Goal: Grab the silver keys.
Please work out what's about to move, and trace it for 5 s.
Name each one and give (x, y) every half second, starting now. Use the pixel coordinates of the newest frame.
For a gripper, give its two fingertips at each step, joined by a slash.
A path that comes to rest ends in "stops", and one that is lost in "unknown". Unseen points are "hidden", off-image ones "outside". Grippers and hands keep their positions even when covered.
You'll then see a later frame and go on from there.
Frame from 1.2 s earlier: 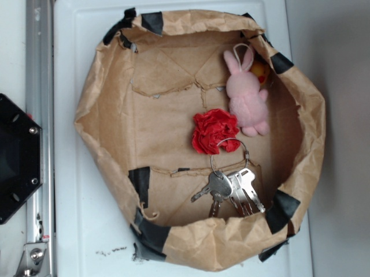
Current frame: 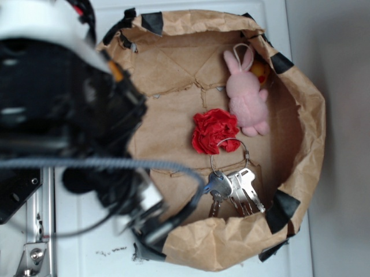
silver keys on a ring: (230, 184) (230, 184) (230, 184) (230, 184) (230, 184) (230, 184) (230, 184) (230, 184) (231, 185) (235, 187) (239, 185)
red crumpled paper: (216, 131) (216, 131) (216, 131) (216, 131) (218, 133) (221, 136) (222, 136) (222, 135) (222, 136) (221, 137) (226, 132)
black robot gripper: (113, 115)/(126, 176) (140, 114)/(155, 170) (165, 119)/(182, 171) (188, 134)/(205, 182) (198, 135)/(216, 182) (206, 133)/(223, 178) (198, 134)/(216, 179) (198, 134)/(215, 178) (203, 142)/(219, 183) (213, 154)/(227, 190) (227, 151)/(236, 172)

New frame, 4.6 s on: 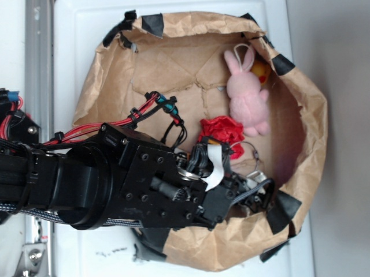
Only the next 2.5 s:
silver keys on a ring: (236, 187) (239, 185) (237, 184) (235, 182) (223, 143) (212, 105)
red crumpled paper: (221, 137) (226, 131) (226, 129) (225, 128) (223, 130) (221, 133)
black robot gripper: (215, 155)/(230, 190) (226, 151)/(236, 171) (224, 152)/(232, 168) (222, 152)/(227, 164) (210, 116)/(217, 128) (199, 81)/(207, 93)

